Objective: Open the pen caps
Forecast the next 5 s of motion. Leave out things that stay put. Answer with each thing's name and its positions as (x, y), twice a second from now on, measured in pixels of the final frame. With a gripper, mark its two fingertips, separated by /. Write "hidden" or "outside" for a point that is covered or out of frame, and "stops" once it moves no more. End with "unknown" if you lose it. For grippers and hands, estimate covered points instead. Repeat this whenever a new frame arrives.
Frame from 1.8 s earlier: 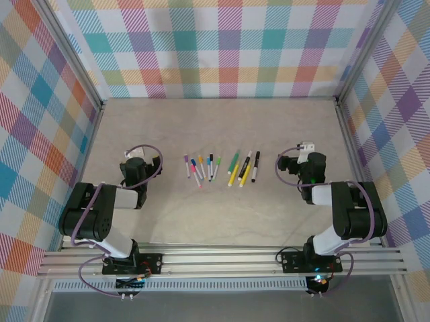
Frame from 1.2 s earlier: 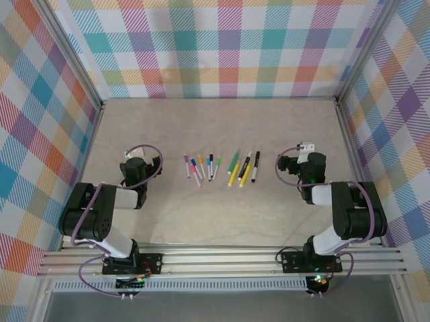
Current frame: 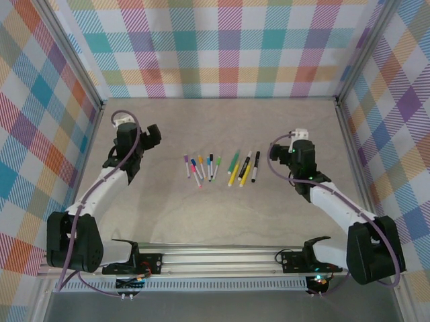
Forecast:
robot's left gripper: (129, 137)/(153, 129) (148, 157)/(172, 152) (170, 160)/(194, 157) (184, 159)/(206, 157) (189, 157)/(209, 155) (192, 158)/(210, 156) (223, 157)/(239, 158) (241, 166)/(255, 169) (245, 173)/(257, 176) (248, 175)/(259, 178) (249, 174)/(259, 177)
robot's right gripper: (277, 144)/(302, 144) (269, 145)/(293, 147) (268, 159)/(283, 161) (259, 172)/(269, 174) (252, 166)/(260, 168) (252, 168)/(259, 170) (269, 164)/(278, 167) (280, 168)/(291, 173) (283, 169)/(293, 174) stops

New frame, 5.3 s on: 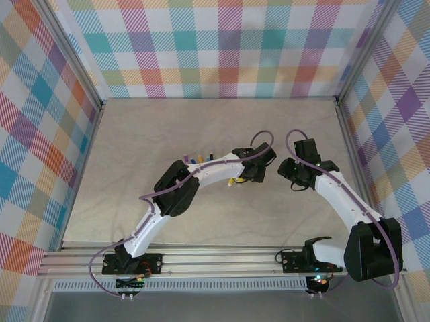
black and white marker: hidden hidden hidden (250, 174) (256, 175) (259, 175) (258, 175) (257, 175) (255, 175) (218, 181) (177, 139)
black marker cap: hidden hidden hidden hidden hidden (267, 163) (266, 163) (265, 162) (265, 161) hidden (291, 137)
robot's left gripper: (249, 174)/(259, 176) (250, 174)/(257, 176) (253, 173)/(253, 173) (247, 179)/(247, 179) (256, 182)/(256, 182) (256, 182)/(256, 182) (253, 181)/(255, 182) (251, 179)/(257, 181) (255, 181)/(255, 182) (220, 196)/(223, 196) (178, 145)/(181, 144)
robot's right gripper: (283, 170)/(292, 175) (283, 169)/(292, 174) (281, 170)/(290, 175) (273, 162)/(282, 169) (265, 156)/(273, 166) (263, 159)/(269, 166) (263, 164)/(264, 164) (262, 163)/(263, 164) (259, 163)/(260, 164) (284, 130)/(285, 131) (292, 135)/(293, 136)

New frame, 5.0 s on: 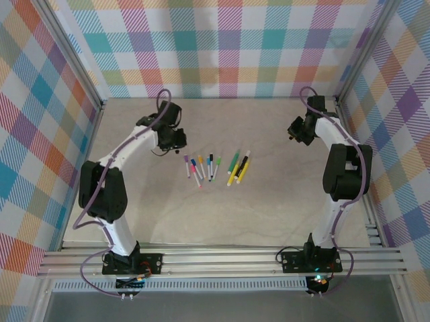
black and white marker: (177, 139) (154, 134) (152, 136) (151, 140) (151, 141) (150, 141) (153, 140) (156, 139) (159, 139) stops
black marker cap: (291, 137) (296, 142) (296, 147) (296, 151) (296, 153) hidden hidden hidden (296, 154) stops
robot's left gripper: (177, 145)/(181, 144) (153, 145)/(156, 144) (148, 141)/(151, 141) (147, 144)/(152, 143) (147, 141)/(152, 140) (179, 132)/(187, 131) (229, 165)/(236, 166) (243, 166)/(249, 168) (241, 174)/(247, 175) (240, 176)/(245, 178) (242, 177)/(243, 177)
robot's right gripper: (292, 135)/(293, 136) (297, 142)/(298, 143) (297, 147)/(298, 147) (294, 145)/(301, 149) (294, 145)/(301, 149) (278, 154)/(288, 159) (279, 178)/(288, 183) stops

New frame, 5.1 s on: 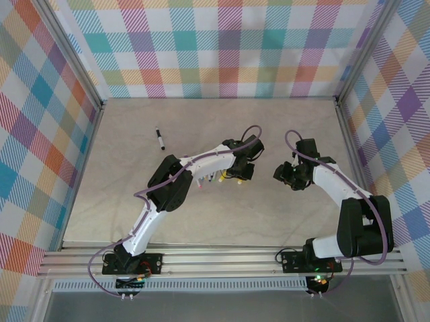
yellow highlighter: (245, 171) (250, 171) (255, 173) (255, 174) (255, 174) (255, 175) (239, 172) (222, 169) hidden hidden (170, 138)
robot's left gripper: (242, 177)/(243, 177) (245, 180)/(246, 180) (252, 181)/(253, 181) (252, 181)/(253, 182) (252, 181)/(253, 181) (252, 181)/(254, 181) (252, 182)/(253, 182) (229, 194)/(232, 195) (178, 148)/(182, 147) (174, 142)/(177, 142) (166, 147)/(171, 147)
robot's right gripper: (277, 177)/(285, 182) (270, 172)/(278, 178) (263, 164)/(270, 172) (260, 160)/(266, 167) (259, 162)/(259, 163) (257, 162)/(258, 163) (256, 156)/(257, 157) (284, 133)/(285, 134) (292, 144)/(293, 145) (291, 149)/(292, 150) (290, 151)/(291, 152)

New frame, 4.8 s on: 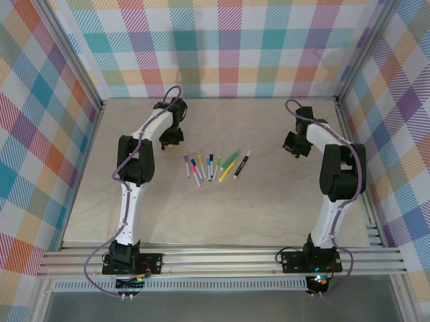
black pen with white end: (242, 166) (242, 166) (242, 166) (242, 166) (242, 166) (242, 166) (242, 166) (243, 167) (247, 172) (255, 176) (257, 175)
translucent pink pen cap: (249, 154) (249, 154) (249, 154) (249, 154) (249, 154) (249, 154) hidden hidden hidden (262, 164) (264, 164)
robot's left gripper: (167, 145)/(171, 145) (164, 147)/(169, 146) (164, 145)/(171, 145) (197, 142)/(204, 142) (229, 166)/(237, 168) (236, 168)/(244, 170) (236, 170)/(243, 172) (237, 171)/(240, 171) (246, 180)/(247, 180) (252, 182)/(253, 182) (255, 180)/(257, 180)
robot's right gripper: (290, 151)/(292, 152) (291, 153)/(293, 153) (289, 154)/(295, 156) (273, 156)/(282, 159) (274, 171)/(283, 175) (273, 170)/(283, 174) (272, 169)/(281, 173) (269, 169)/(278, 173) (261, 164)/(270, 170) (261, 162)/(269, 168) (260, 161)/(266, 168)

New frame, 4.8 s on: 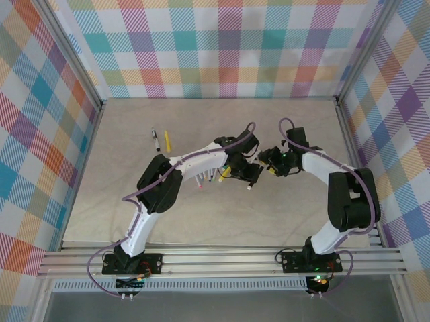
black pen with white end: (257, 175) (258, 174) (258, 172) (236, 175) (209, 171) (162, 144) (149, 140) (148, 142) stops
translucent pink pen cap: (264, 164) hidden hidden hidden hidden hidden hidden hidden (285, 159) stops
robot's left gripper: (254, 182)/(255, 182) (256, 180)/(257, 180) (254, 180)/(259, 181) (247, 192)/(248, 193) (207, 170)/(209, 170) (158, 153)/(160, 152) (148, 146)/(150, 146) (148, 148)/(150, 147) (145, 148)/(152, 146) (145, 139)/(152, 137) (166, 136)/(173, 135)
robot's right gripper: (260, 161)/(267, 168) (261, 163)/(262, 164) (260, 160)/(262, 161) (264, 157)/(265, 159) (278, 142)/(280, 144) (285, 151)/(287, 152) (285, 155)/(287, 157) (288, 159)/(290, 160) (283, 156)/(292, 160) (302, 141)/(310, 147) (332, 148)/(338, 155)

